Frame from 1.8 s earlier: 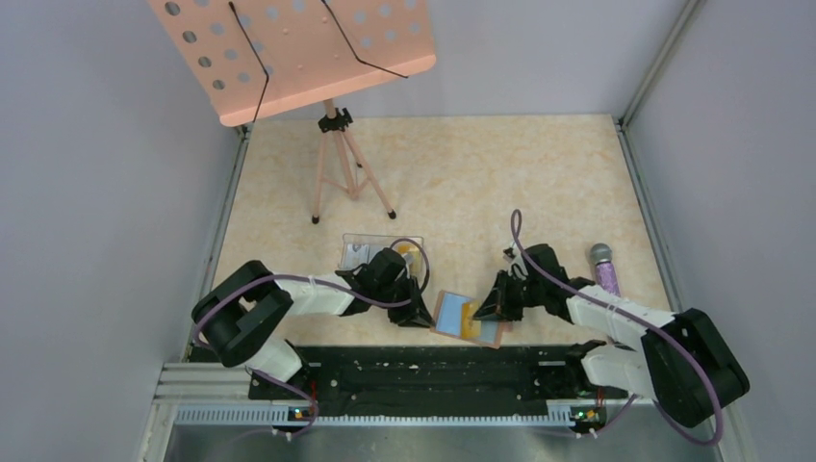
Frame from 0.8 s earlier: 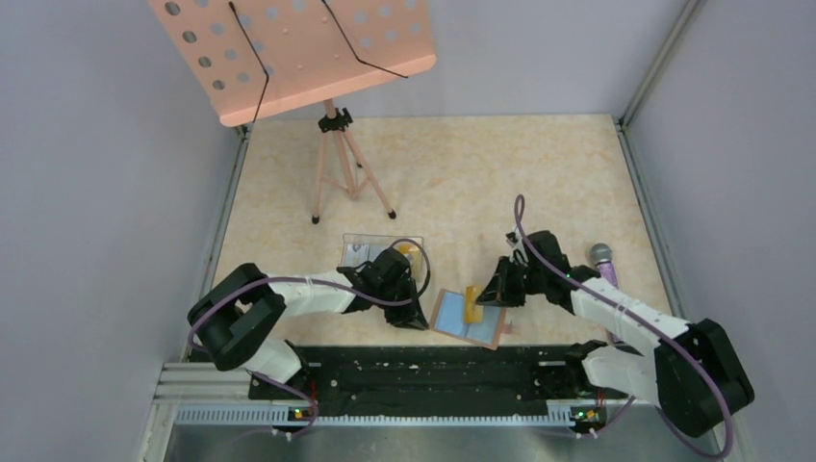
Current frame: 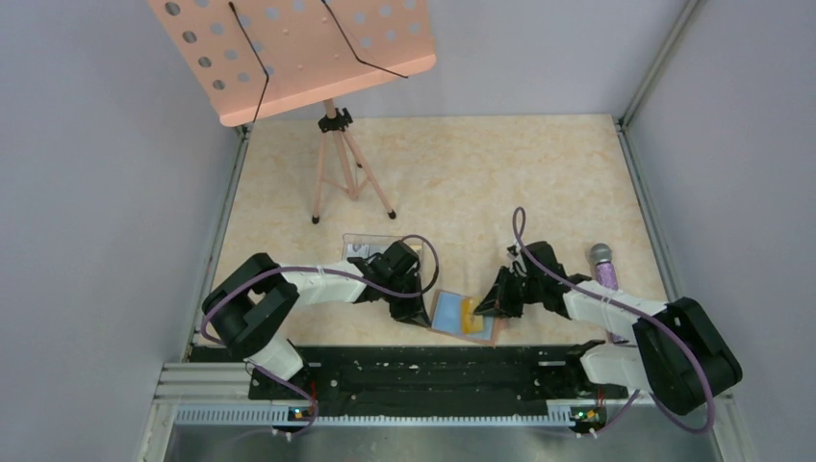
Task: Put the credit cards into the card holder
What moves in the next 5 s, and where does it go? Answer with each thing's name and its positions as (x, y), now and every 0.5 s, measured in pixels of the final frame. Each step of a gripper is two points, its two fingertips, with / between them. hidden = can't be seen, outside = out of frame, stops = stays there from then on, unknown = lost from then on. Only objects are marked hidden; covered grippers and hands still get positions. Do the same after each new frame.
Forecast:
gold credit card: (473, 315) (470, 313) (466, 311) (466, 310) (460, 309) (459, 312) (459, 313) (450, 313) (444, 313) stops
robot's left gripper: (429, 324)/(429, 324) (427, 329)/(427, 329) (420, 326)/(423, 326) (422, 326)/(423, 326) (423, 326)/(423, 326) (423, 326)/(423, 326) (423, 325)/(423, 325) (424, 325)/(424, 325) (421, 326)/(421, 326) (420, 303)/(429, 303) (385, 262)/(395, 257)
robot's right gripper: (475, 311)/(475, 311) (466, 303)/(466, 303) (467, 304)/(467, 304) (468, 306)/(468, 306) (459, 305)/(459, 305) (456, 307)/(465, 310) (456, 305)/(476, 311) (442, 312)/(457, 315) (445, 314)/(445, 314) (438, 309)/(458, 311) (403, 269)/(429, 269)

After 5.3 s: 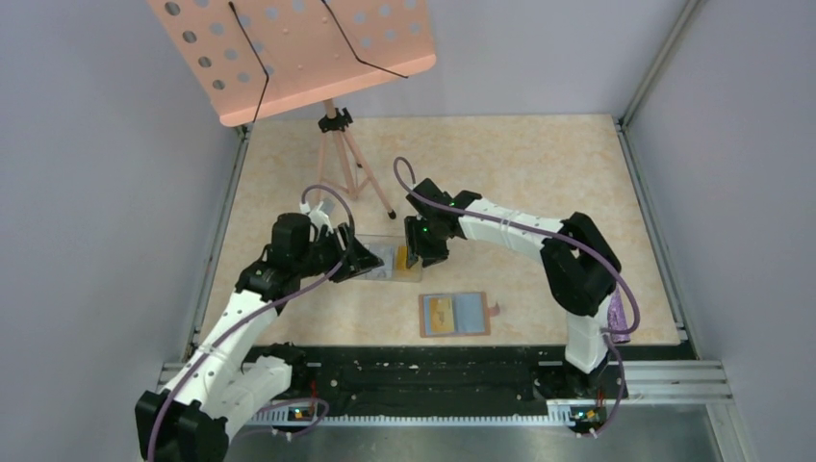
clear plastic card tray: (383, 258) (393, 265) (402, 269) stops
silver credit card: (383, 262) (391, 267) (400, 270) stops
robot's left gripper: (371, 267)/(382, 261) (365, 281)/(377, 275) (355, 279)/(370, 273) (355, 275)/(367, 271) (363, 272)/(370, 269) (368, 273)/(373, 272) (375, 272)/(377, 272) (375, 273)/(376, 272) (375, 273)/(376, 273) (375, 275)/(375, 274) (379, 279)/(380, 279)
robot's right gripper: (408, 266)/(421, 265) (432, 265)/(433, 265) (434, 262)/(452, 258) (400, 247)/(415, 246) (401, 268)/(414, 268) (401, 276)/(413, 275) (407, 276)/(407, 276) stops

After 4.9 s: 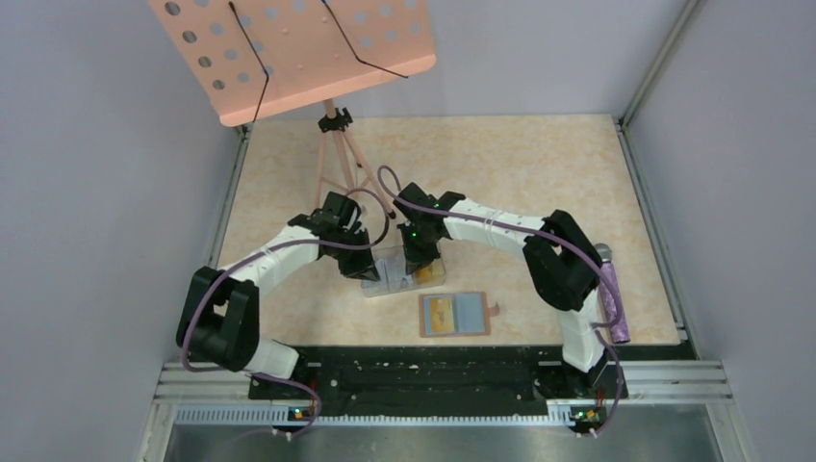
silver credit card: (400, 269) (403, 268) (407, 263) (411, 254) (414, 253) (415, 248) (425, 260) (436, 315) (441, 311) (453, 313) (454, 315)
robot's left gripper: (378, 278)/(379, 278) (381, 270)/(384, 269) (391, 263)/(401, 257) (407, 253)/(413, 248) (409, 248)/(409, 248) (409, 247)/(409, 247) (416, 252)/(416, 252) (433, 308)/(433, 308) (437, 306)/(437, 306) (449, 306)/(449, 306) (452, 308)/(452, 308)
robot's right gripper: (408, 273)/(409, 273) (404, 267)/(404, 267) (419, 264)/(419, 264) (418, 255)/(418, 255) (420, 256)/(425, 258) (438, 238)/(449, 245) (457, 265)/(472, 272) (489, 311)/(508, 317) (491, 319)/(509, 324) (486, 318)/(496, 321) (482, 320)/(490, 323)

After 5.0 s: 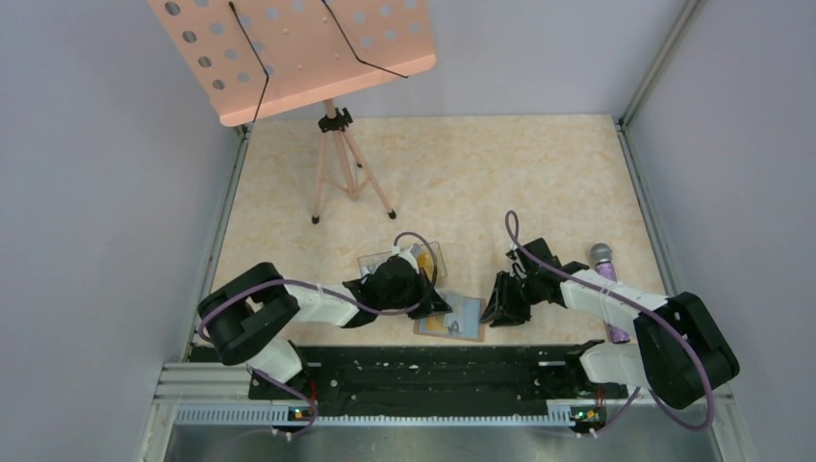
silver credit card: (454, 315) (444, 308) (446, 313) (448, 314) (452, 313) (452, 316) (456, 317) (455, 321) (457, 324) (465, 326) (472, 323)
robot's left gripper: (451, 309)/(451, 309) (441, 305)/(441, 305) (442, 310)/(442, 310) (444, 311)/(444, 311) (449, 309)/(449, 309) (447, 314)/(447, 314) (452, 317)/(452, 317) (445, 321)/(458, 319) (455, 323)/(468, 323) (458, 329)/(473, 330) (448, 322)/(467, 325)

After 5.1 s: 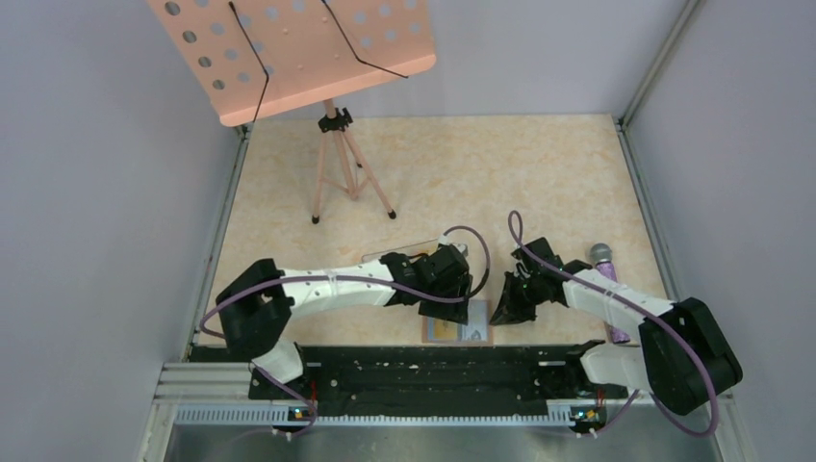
robot's left gripper: (445, 317)/(466, 321) (416, 326)/(433, 324) (422, 317)/(434, 313) (432, 317)/(443, 315) (433, 320)/(446, 319) (432, 322)/(445, 321) (441, 321)/(441, 321) (448, 318)/(458, 318) (474, 325)/(486, 326) (496, 322)/(508, 323) (459, 290)/(467, 287)
robot's right gripper: (493, 321)/(493, 321) (489, 306)/(501, 310) (461, 314)/(461, 314) (456, 320)/(456, 320) (455, 322)/(456, 322) (454, 322)/(455, 322) (455, 320)/(455, 320) (467, 307)/(468, 307) (485, 303)/(486, 303) (496, 301)/(497, 301) (487, 303)/(487, 303)

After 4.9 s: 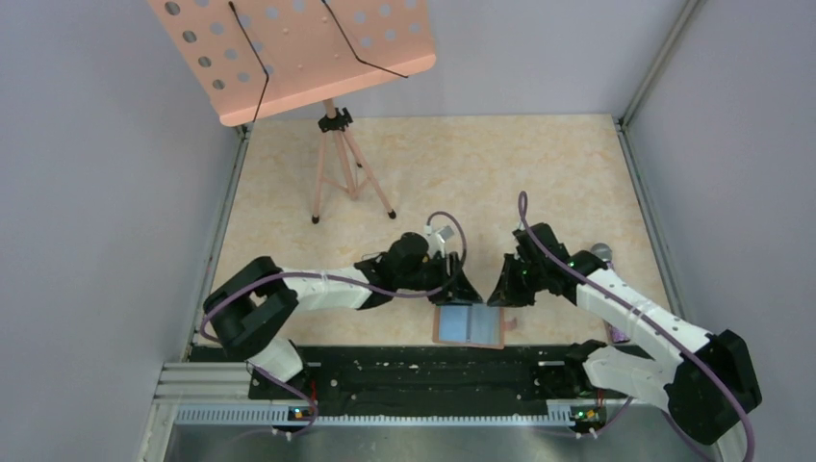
robot's left gripper: (473, 302)/(482, 299) (400, 260)/(408, 255) (377, 266)/(385, 264) (390, 277)/(394, 275) (394, 279)/(394, 279) (397, 279)/(397, 279) (395, 279)/(395, 279) (395, 280)/(395, 280) (397, 277)/(401, 276) stops
robot's right gripper: (489, 302)/(490, 302) (460, 267)/(466, 269) (411, 269)/(421, 270) (407, 275)/(420, 275) (407, 277)/(420, 278) (417, 279)/(417, 279) stops

